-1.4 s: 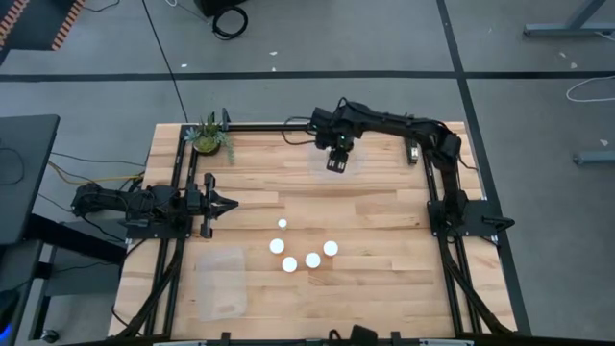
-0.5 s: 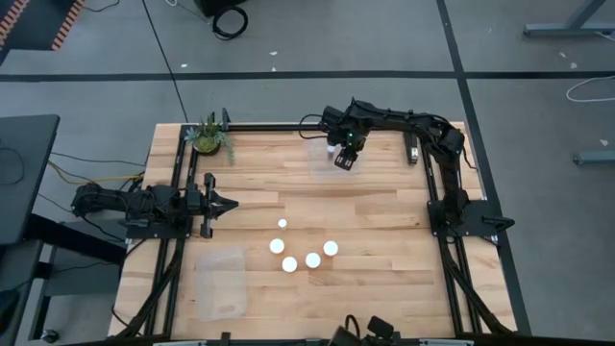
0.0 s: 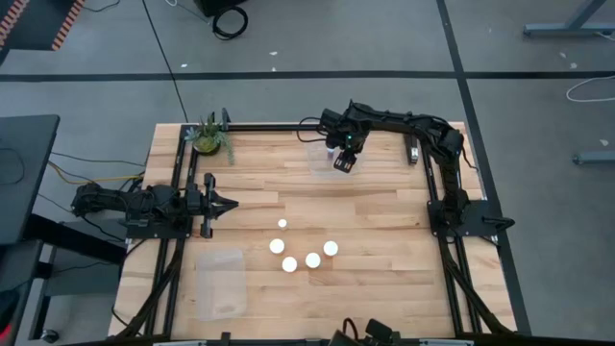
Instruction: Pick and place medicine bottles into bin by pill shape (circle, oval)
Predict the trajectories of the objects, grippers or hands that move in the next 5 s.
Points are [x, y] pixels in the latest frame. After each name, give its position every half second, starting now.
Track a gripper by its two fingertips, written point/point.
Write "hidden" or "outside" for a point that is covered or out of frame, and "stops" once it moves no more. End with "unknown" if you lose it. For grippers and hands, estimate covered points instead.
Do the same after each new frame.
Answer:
robot's right gripper: [348, 163]/[353, 154] [343, 162]/[347, 152] [313, 179]/[315, 167] [289, 213]/[288, 200] [272, 223]/[270, 209] [277, 230]/[273, 216] [283, 236]/[278, 220] [283, 233]/[280, 221] [282, 226]/[280, 218] [287, 207]/[286, 198] [305, 167]/[307, 159]

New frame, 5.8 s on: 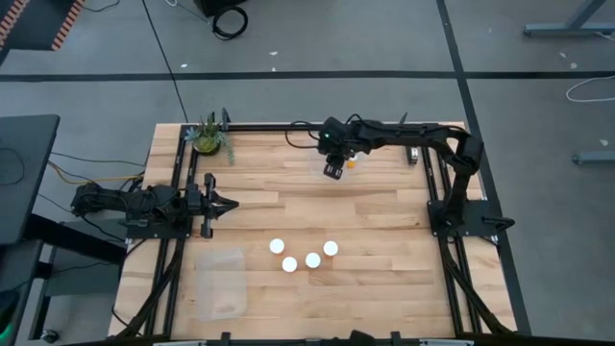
robot's left gripper: [239, 203]/[239, 205] [239, 203]/[239, 205] [239, 203]/[239, 205] [239, 203]/[239, 205] [239, 203]/[239, 205] [239, 203]/[239, 205] [239, 203]/[239, 205] [239, 203]/[239, 205] [238, 202]/[238, 204] [242, 206]/[242, 207] [262, 215]/[262, 216]
robot's right gripper: [329, 161]/[332, 154] [332, 164]/[335, 157] [330, 163]/[334, 153] [330, 158]/[334, 148] [341, 172]/[343, 161] [364, 200]/[365, 187] [385, 200]/[383, 187] stops

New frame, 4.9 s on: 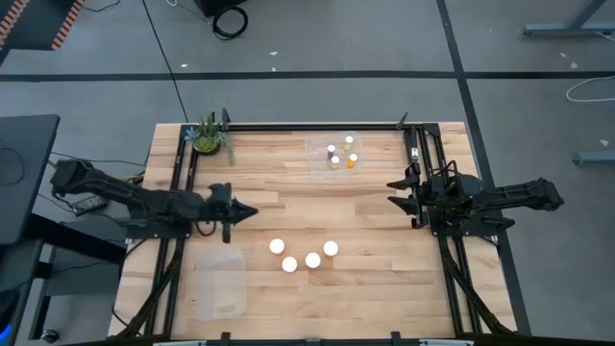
robot's left gripper: [259, 212]/[259, 213] [273, 219]/[275, 226] [275, 223]/[279, 234] [282, 232]/[288, 248] [280, 233]/[284, 250] [278, 237]/[281, 255] [277, 241]/[277, 259] [274, 242]/[276, 260] [261, 245]/[265, 263] [270, 241]/[275, 258] [278, 244]/[282, 257]

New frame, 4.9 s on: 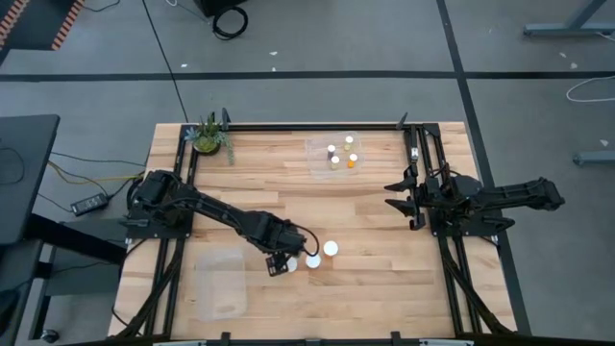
robot's left gripper: [275, 242]/[279, 257] [276, 245]/[280, 259] [271, 244]/[278, 258] [247, 254]/[254, 268] [226, 259]/[236, 272] [222, 246]/[233, 258] [215, 252]/[227, 259] [226, 259]/[238, 267] [227, 260]/[240, 271] [227, 254]/[241, 266] [262, 261]/[273, 274]

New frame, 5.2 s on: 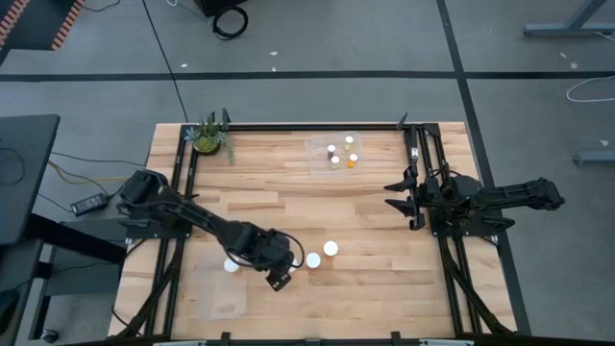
robot's left gripper: [270, 265]/[280, 278] [276, 265]/[286, 280] [282, 262]/[291, 276] [287, 259]/[295, 272] [287, 260]/[293, 272] [266, 284]/[275, 294] [226, 294]/[238, 303] [221, 299]/[232, 307] [225, 296]/[229, 309] [222, 286]/[221, 297] [224, 277]/[222, 298]

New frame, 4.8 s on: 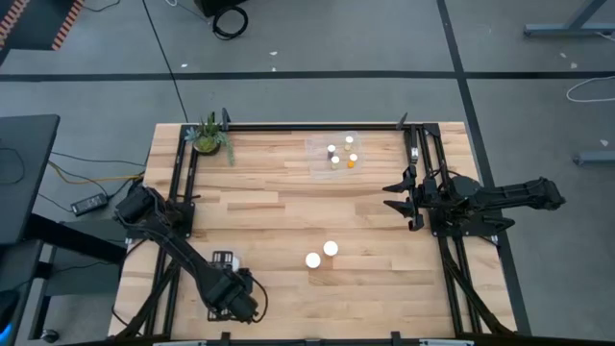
large amber bottle with white cap: hidden hidden hidden hidden hidden hidden hidden [267, 263] [291, 259] [313, 255] [328, 249]
robot's left gripper: [221, 278]/[220, 294] [226, 280]/[224, 300] [231, 285]/[229, 297] [229, 284]/[229, 304] [230, 284]/[229, 298] [225, 282]/[225, 296] [237, 268]/[237, 282] [260, 250]/[264, 263] [284, 243]/[288, 256] [316, 242]/[320, 257] [332, 232]/[336, 248]
robot's right gripper: [383, 201]/[382, 189] [383, 201]/[382, 189] [383, 201]/[382, 189] [383, 201]/[382, 189] [384, 198]/[383, 186] [382, 199]/[380, 187] [338, 206]/[337, 194] [309, 238]/[306, 224] [308, 254]/[303, 235] [329, 260]/[323, 237] [334, 259]/[329, 235]

